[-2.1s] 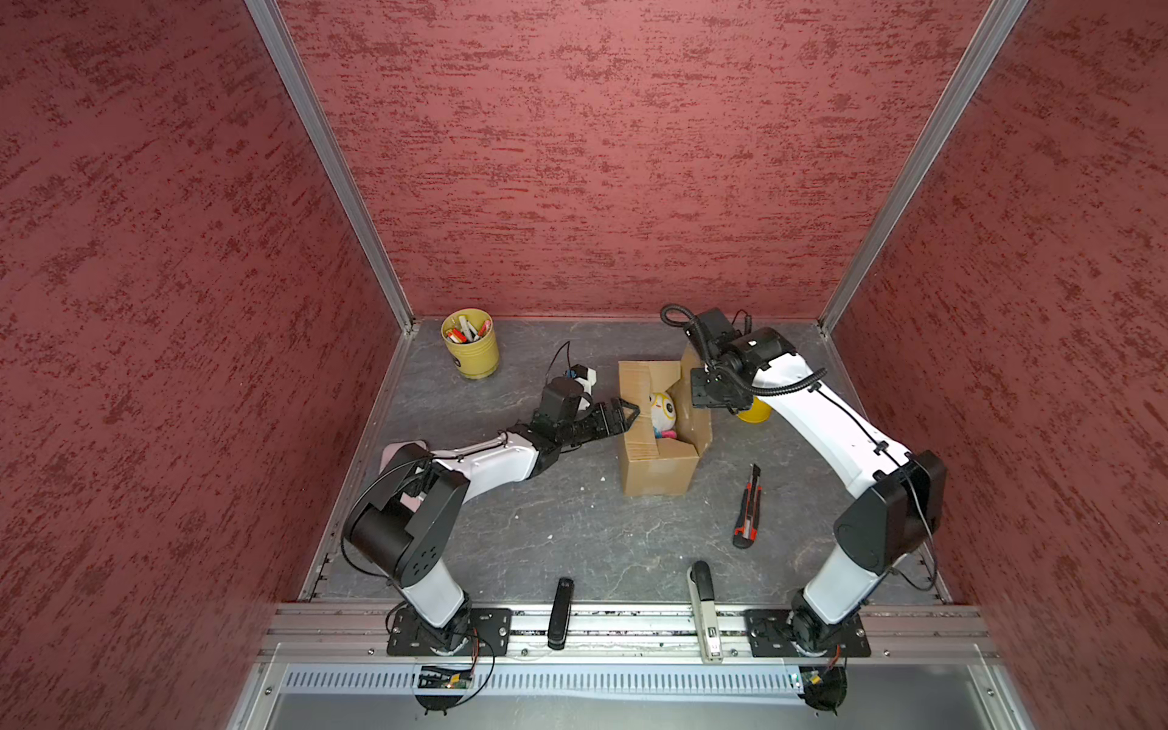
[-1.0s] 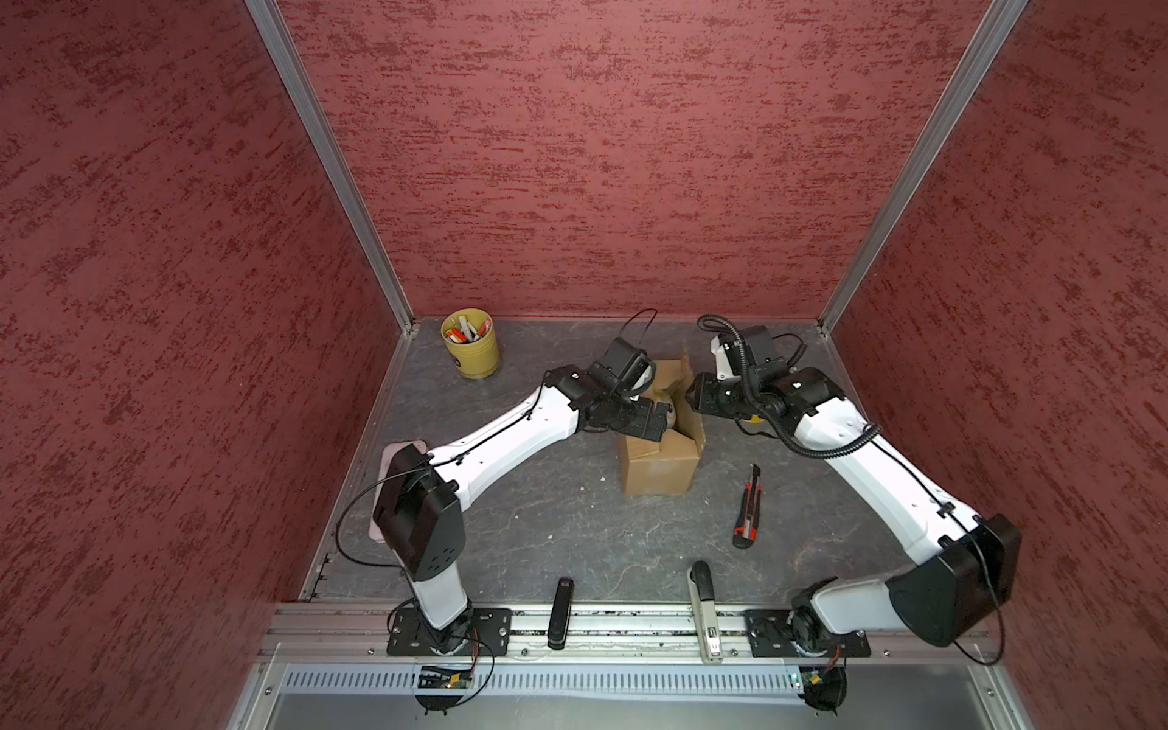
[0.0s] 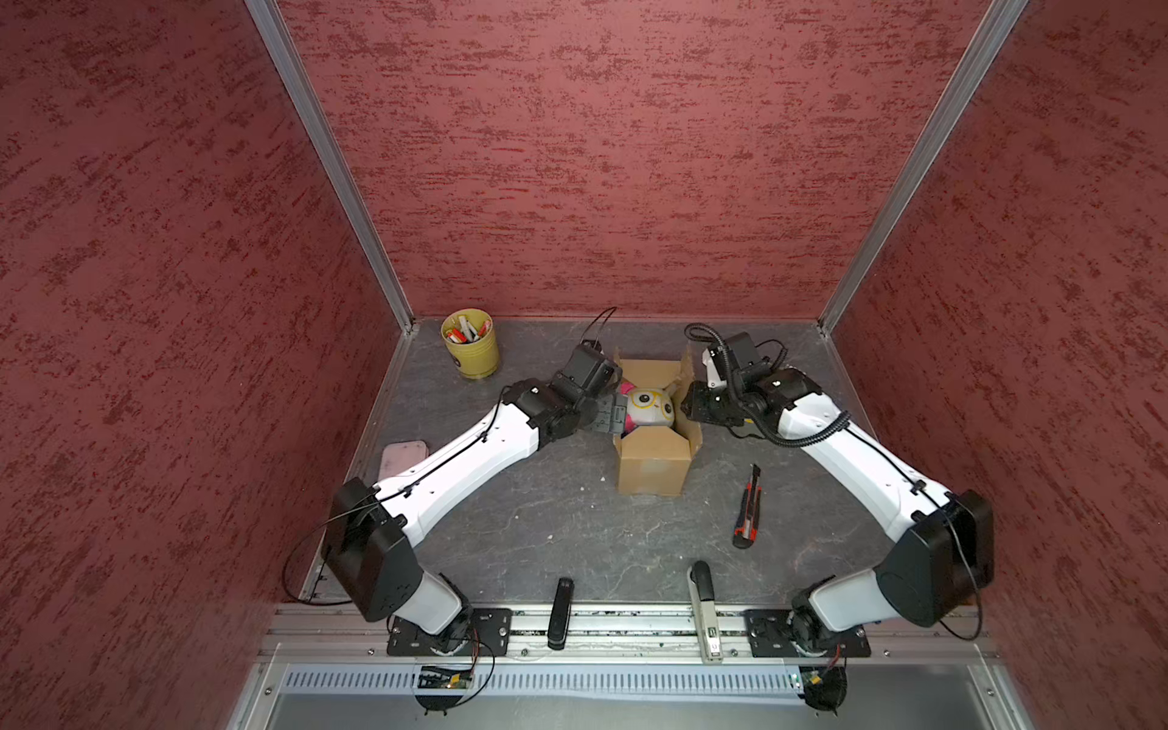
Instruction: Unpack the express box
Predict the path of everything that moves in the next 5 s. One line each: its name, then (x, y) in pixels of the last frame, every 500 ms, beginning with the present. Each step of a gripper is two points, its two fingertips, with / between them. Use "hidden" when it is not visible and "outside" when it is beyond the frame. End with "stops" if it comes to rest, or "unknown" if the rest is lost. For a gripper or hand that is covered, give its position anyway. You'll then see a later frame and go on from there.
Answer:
brown cardboard box: (655, 429) (652, 428) (655, 427) (655, 425) (659, 423) (662, 423) (671, 425) (675, 423) (677, 423) (685, 420) (673, 416)
pink and white plush toy: (650, 418) (650, 417) (654, 414) (652, 412) (652, 412) (655, 412) (665, 414) (668, 414) (670, 414) (680, 408) (669, 405)
robot's left gripper: (573, 403)/(620, 409) (547, 420)/(591, 418) (565, 426)/(606, 420) (568, 425)/(608, 418) (569, 427)/(609, 420) (570, 429)/(610, 422) (572, 432)/(612, 425) (559, 430)/(600, 421) (597, 378)/(643, 380) (633, 409)/(676, 415) (605, 377)/(654, 383)
robot's right gripper: (684, 406)/(701, 409) (683, 400)/(700, 403) (675, 396)/(688, 399) (680, 392)/(690, 395) (693, 403)/(699, 406) (699, 408)/(712, 414) (711, 407)/(730, 414) (716, 405)/(733, 411) (710, 404)/(724, 409) (710, 408)/(724, 413) (708, 407)/(712, 409)

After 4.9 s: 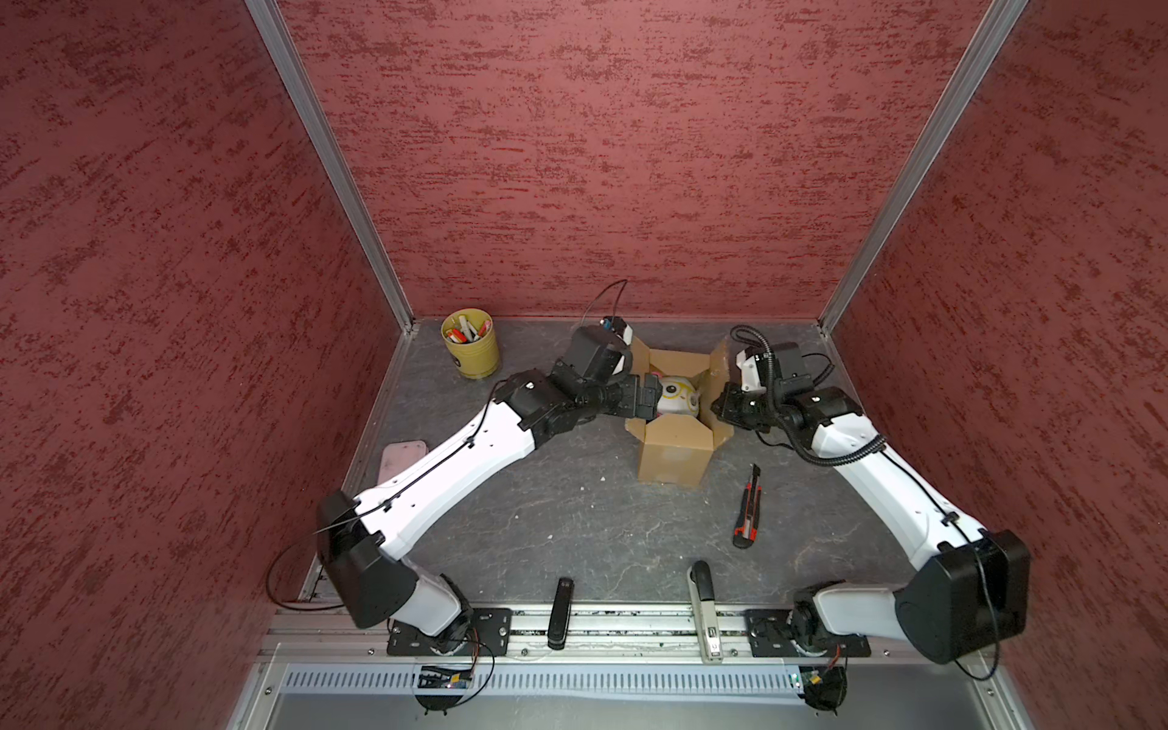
brown cardboard box: (679, 416) (648, 416) (631, 422) stops
pink and white plush toy: (675, 405) (646, 405) (634, 411) (630, 412) (630, 412) (630, 412) (637, 414) (639, 414) (630, 416) (620, 427) (615, 429)
robot's left gripper: (612, 384)/(660, 391) (612, 379)/(661, 388) (604, 400)/(650, 408) (592, 397)/(637, 405) (583, 398)/(627, 405) (591, 411)/(613, 413) (595, 410)/(610, 411) (595, 411)/(610, 411) (591, 419)/(607, 418) (580, 442)/(610, 435) (526, 415)/(552, 406)
robot's right gripper: (711, 407)/(716, 409) (680, 411)/(684, 412) (662, 420)/(666, 420) (661, 419)/(665, 420) (660, 418)/(663, 419) (659, 419)/(664, 420) (669, 407)/(683, 410) (691, 411)/(704, 414) (672, 424)/(683, 426) (661, 411)/(672, 413) (694, 394)/(709, 396)

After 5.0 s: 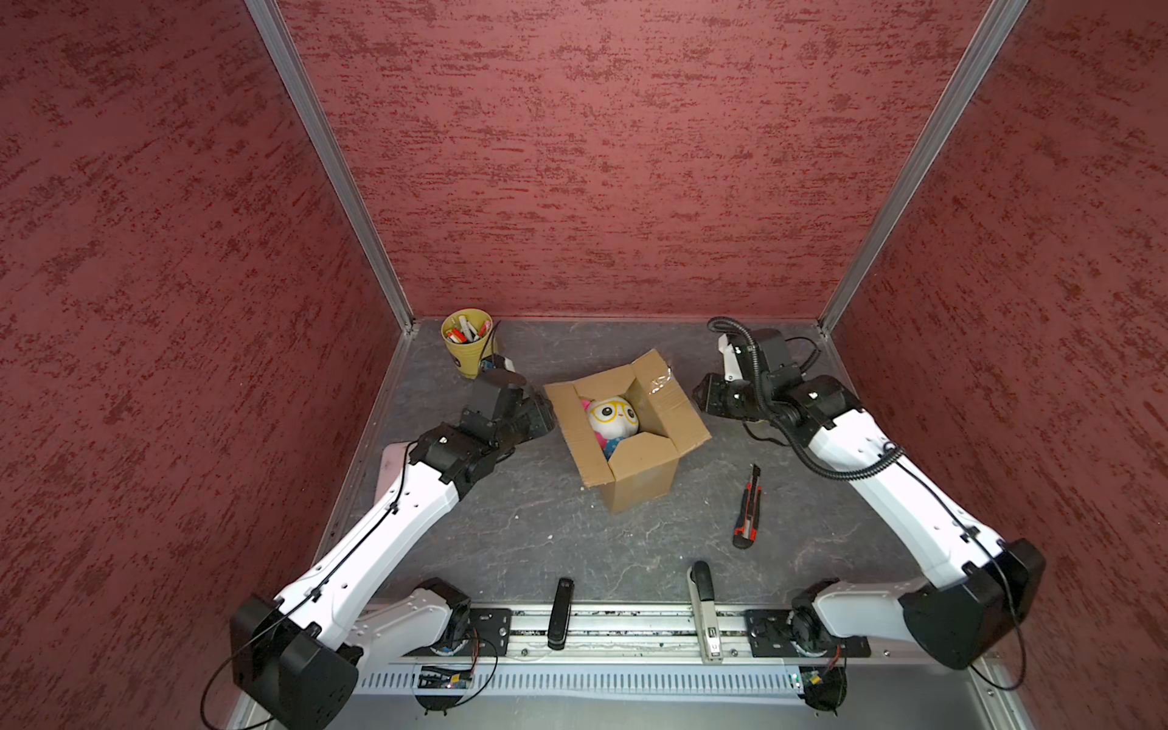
robot's left gripper: (526, 415)/(552, 406) (529, 475)/(544, 470) (584, 483)/(597, 479) (603, 492)/(620, 490) (553, 459)/(594, 455) (572, 373)/(618, 389) (581, 404)/(617, 435) (571, 405)/(601, 441) (546, 374)/(582, 407) (515, 362)/(555, 388) (519, 366)/(560, 387)
robot's right gripper: (693, 394)/(709, 396) (688, 383)/(701, 387) (647, 393)/(656, 397) (643, 374)/(657, 380) (697, 345)/(721, 352) (671, 431)/(699, 436) (662, 452)/(691, 461) (657, 451)/(686, 460) stops

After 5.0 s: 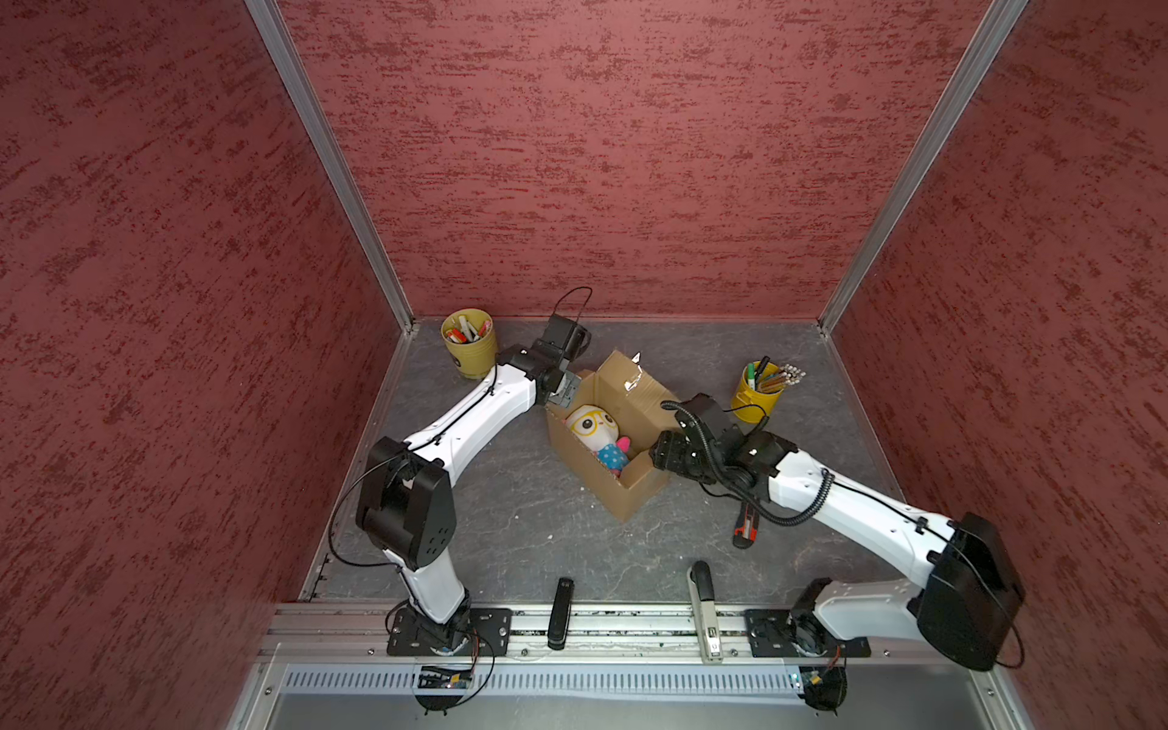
robot's left gripper: (519, 366)/(560, 387) (516, 402)/(562, 413) (527, 432)/(572, 433) (529, 420)/(567, 419) (537, 423)/(559, 420) (538, 424)/(559, 420) (537, 424)/(558, 420) (540, 421)/(561, 417) (542, 412)/(563, 408) (543, 387)/(565, 384) (546, 381)/(574, 380)
robot's right gripper: (652, 452)/(681, 461) (657, 435)/(686, 442) (635, 393)/(664, 394) (637, 395)/(668, 395) (637, 386)/(680, 384) (629, 420)/(675, 413) (658, 420)/(705, 415) (697, 429)/(747, 427) (687, 448)/(730, 453) (685, 399)/(713, 396) (622, 395)/(633, 387)

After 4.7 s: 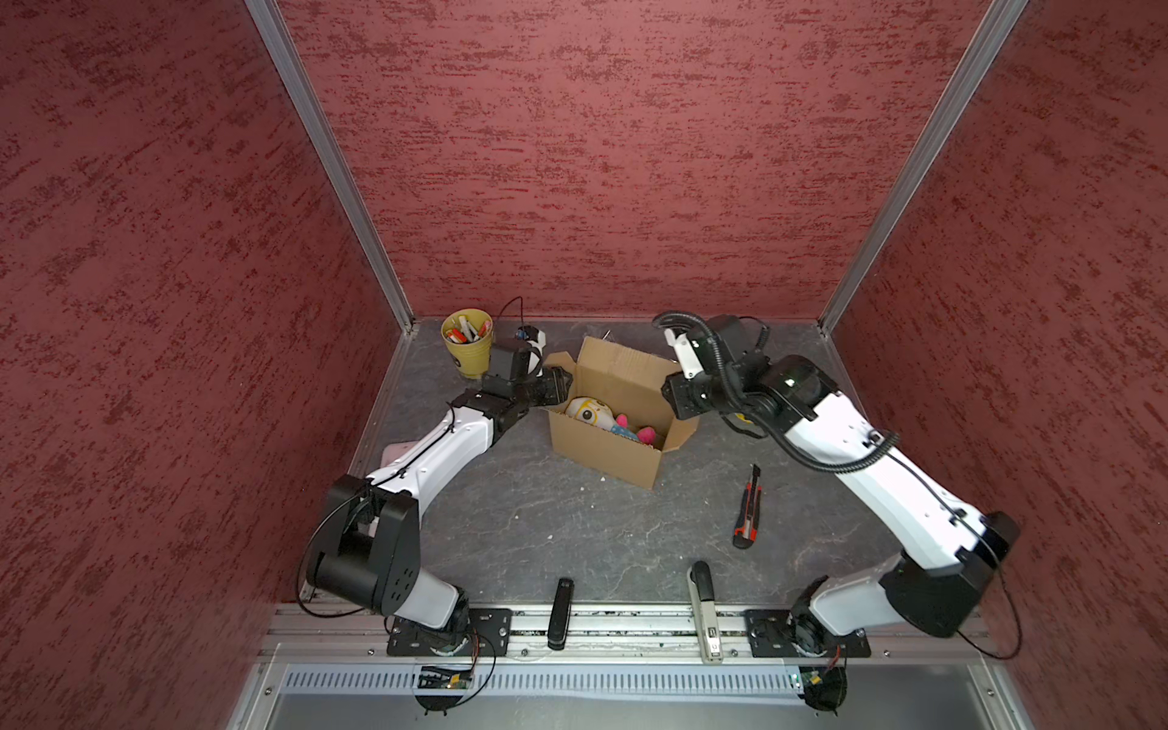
pink and white plush toy: (608, 422) (609, 423) (610, 424) (611, 425) (610, 411) (609, 397) (608, 383) (778, 360) (811, 428) (808, 470) (808, 471)
robot's left gripper: (549, 379)/(571, 377) (534, 373)/(566, 370) (498, 404)/(532, 393) (493, 414)/(526, 402) (496, 418)/(528, 406) (502, 426)/(533, 413) (505, 422)/(536, 408) (496, 423)/(530, 407) (481, 422)/(519, 406) (457, 427)/(498, 408) (426, 436)/(470, 416)
robot's right gripper: (664, 391)/(680, 386) (609, 399)/(620, 390) (603, 427)/(617, 407) (601, 451)/(616, 429) (598, 455)/(613, 436) (601, 437)/(603, 434) (614, 390)/(616, 388) (785, 343)/(790, 343) (820, 457)/(824, 459) (787, 467)/(814, 483) (801, 435)/(844, 461)

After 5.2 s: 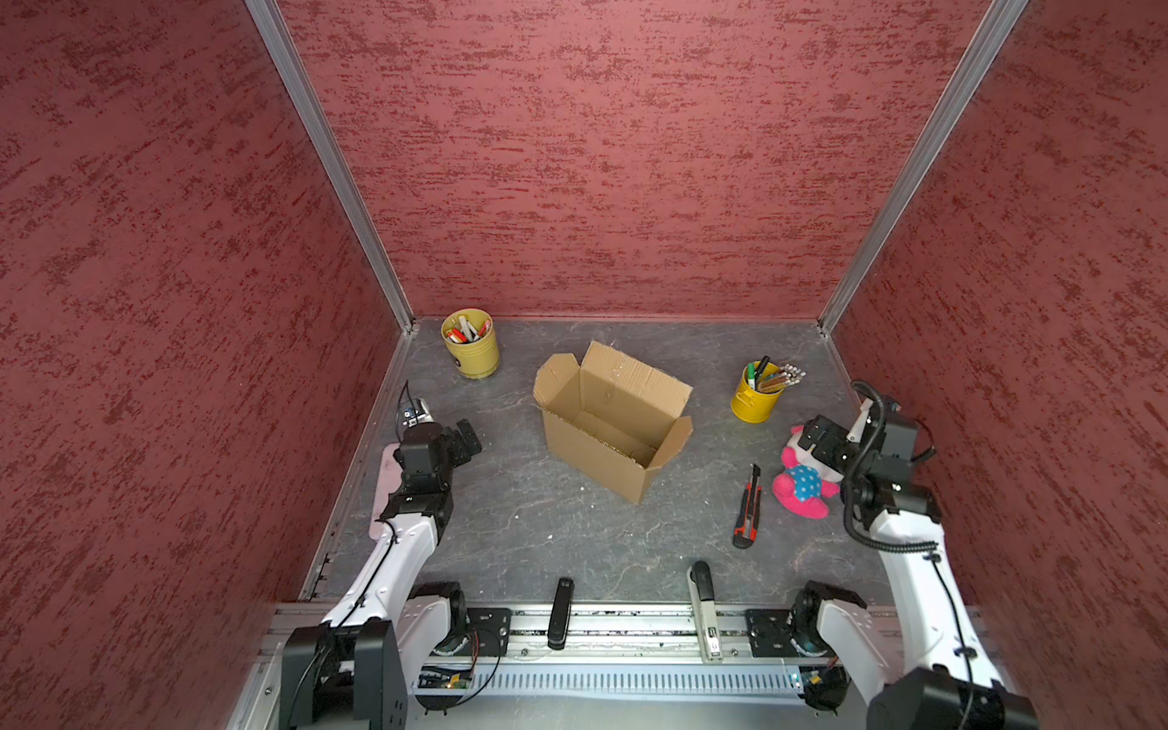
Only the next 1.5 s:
robot's left gripper: (420, 441)/(464, 422) (442, 422)/(485, 413) (451, 405)/(494, 400) unknown
robot's right gripper: (807, 425)/(849, 450) (777, 430)/(819, 440) (760, 415)/(802, 420) unknown

